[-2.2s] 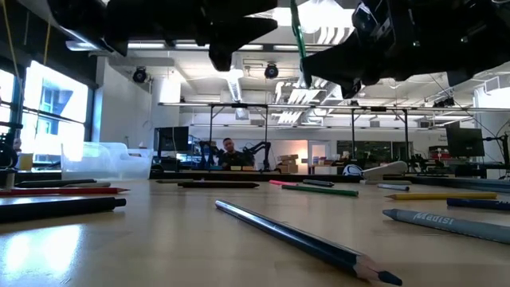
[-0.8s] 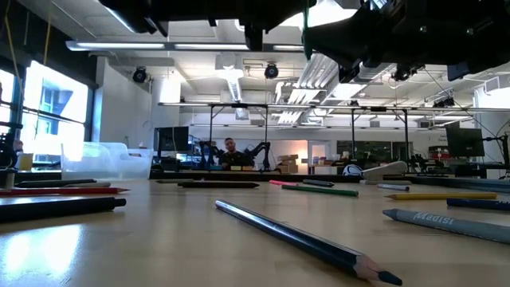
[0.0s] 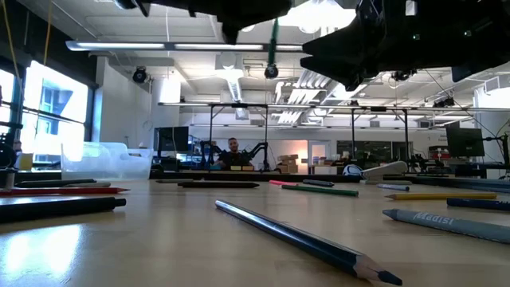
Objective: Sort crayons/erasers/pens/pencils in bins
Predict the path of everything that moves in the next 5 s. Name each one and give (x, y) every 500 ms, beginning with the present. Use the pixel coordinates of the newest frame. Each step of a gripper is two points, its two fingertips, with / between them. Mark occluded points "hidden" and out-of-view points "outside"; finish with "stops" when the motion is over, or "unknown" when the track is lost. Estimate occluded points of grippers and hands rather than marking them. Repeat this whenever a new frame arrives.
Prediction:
green pen: (274, 36) (181, 87) (148, 120) (136, 135) (127, 144) (117, 154) (108, 167) (108, 172) stops
robot's left gripper: (286, 9)/(286, 8) (190, 86)/(190, 86) (153, 121)/(154, 121) (146, 139)/(147, 140) (137, 148)/(138, 148) (128, 160)/(129, 161) (123, 160)/(126, 163) (125, 152)/(128, 154) (173, 103)/(174, 103) (190, 81)/(190, 81) (179, 50)/(179, 50)
robot's right gripper: (302, 50)/(300, 63) (302, 72)/(302, 72) (302, 73)/(302, 73) (302, 73)/(302, 73) (302, 73)/(302, 73) (302, 73)/(302, 73) (302, 73)/(302, 73) (302, 73)/(302, 73) (302, 73)/(302, 73) (302, 83)/(302, 83) (297, 108)/(297, 108)

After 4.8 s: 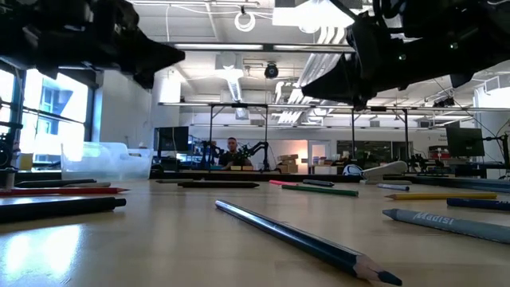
light gray crayon: (394, 187) (394, 187) (394, 187) (394, 187) (394, 187) (394, 187) (394, 187) (394, 187) (395, 187) (396, 173) (406, 141)
robot's right gripper: (301, 92)/(301, 92) (304, 111)/(304, 111) (306, 117)/(306, 117) (285, 96)/(285, 96) (289, 148)/(289, 148) (370, 148)/(370, 148) (391, 168)/(402, 167) (392, 190)/(402, 190) (395, 190)/(397, 190) (389, 173)/(391, 174) (400, 142)/(402, 143)

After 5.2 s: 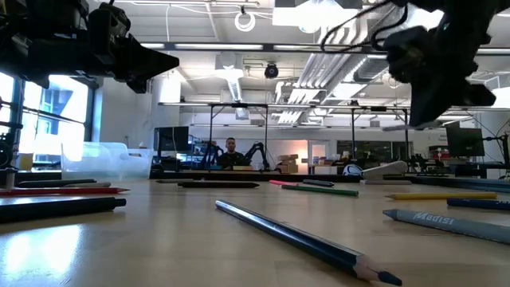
light gray crayon: (412, 126) (442, 72) hidden hidden hidden hidden hidden hidden hidden hidden hidden
robot's right gripper: (414, 126)/(416, 128) (447, 72)/(449, 74) outside outside outside outside outside outside outside (390, 24)/(390, 25) (319, 66)/(319, 66)

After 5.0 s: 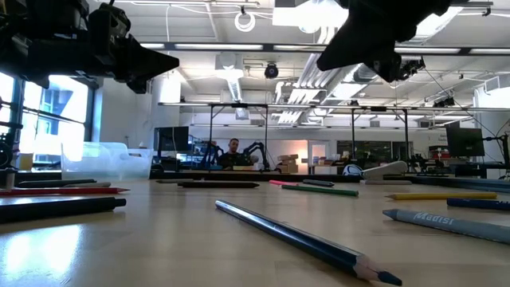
green pencil: (320, 191) (320, 191) (320, 191) (321, 190) (321, 190) (321, 190) (322, 190) (322, 190) (321, 190) (320, 190) (291, 173)
robot's left gripper: (180, 62)/(180, 62) (180, 62)/(180, 62) (180, 62)/(180, 62) (180, 62)/(180, 62) (180, 62)/(180, 62) (180, 62)/(180, 62) (180, 62)/(180, 62) (180, 62)/(180, 62) (180, 62)/(180, 62) (180, 62)/(180, 62) (185, 73)/(184, 70)
robot's right gripper: (319, 66)/(319, 66) (312, 60)/(314, 67) (304, 102)/(317, 114) (336, 164)/(349, 164) (339, 191)/(348, 191) (343, 196)/(347, 196) (349, 198)/(350, 197) (350, 199)/(352, 199) (347, 196)/(348, 196) (346, 194)/(346, 194) (317, 184)/(318, 184)

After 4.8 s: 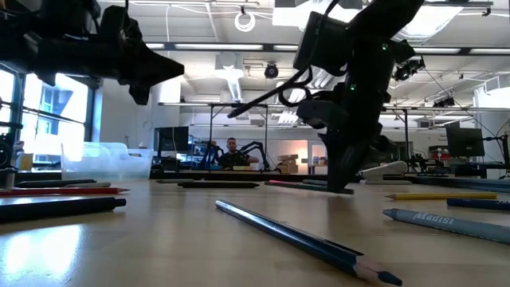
green pencil: (309, 187) (263, 151) (214, 70) (209, 49) (204, 32) (203, 30) (203, 32) (204, 47) (204, 62) (198, 79) (136, 62)
robot's left gripper: (185, 70)/(184, 69) (185, 75)/(185, 66) (186, 69)/(184, 54) (187, 47)/(184, 30) (192, 31)/(186, 13) (207, 17)/outside (202, 5)/outside (201, 4)/(201, 3) (206, 23)/(206, 22) (215, 58)/(215, 58) (168, 57)/(168, 56)
robot's right gripper: (332, 190)/(332, 190) (277, 158)/(277, 158) (221, 80)/(221, 81) (213, 59)/(214, 59) (210, 48)/(211, 49) (210, 47)/(211, 48) (209, 45)/(210, 45) (210, 51)/(215, 61) (241, 52)/(249, 66) (273, 99)/(273, 100) (290, 101)/(290, 101)

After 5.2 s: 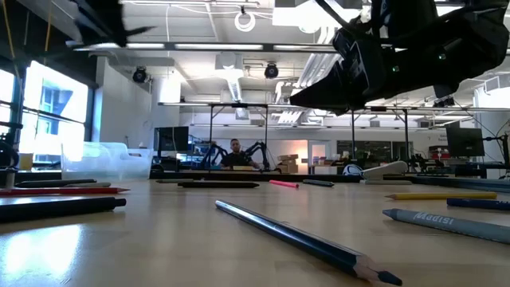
robot's left gripper: (121, 45)/(121, 44) outside outside outside outside outside outside outside outside outside outside

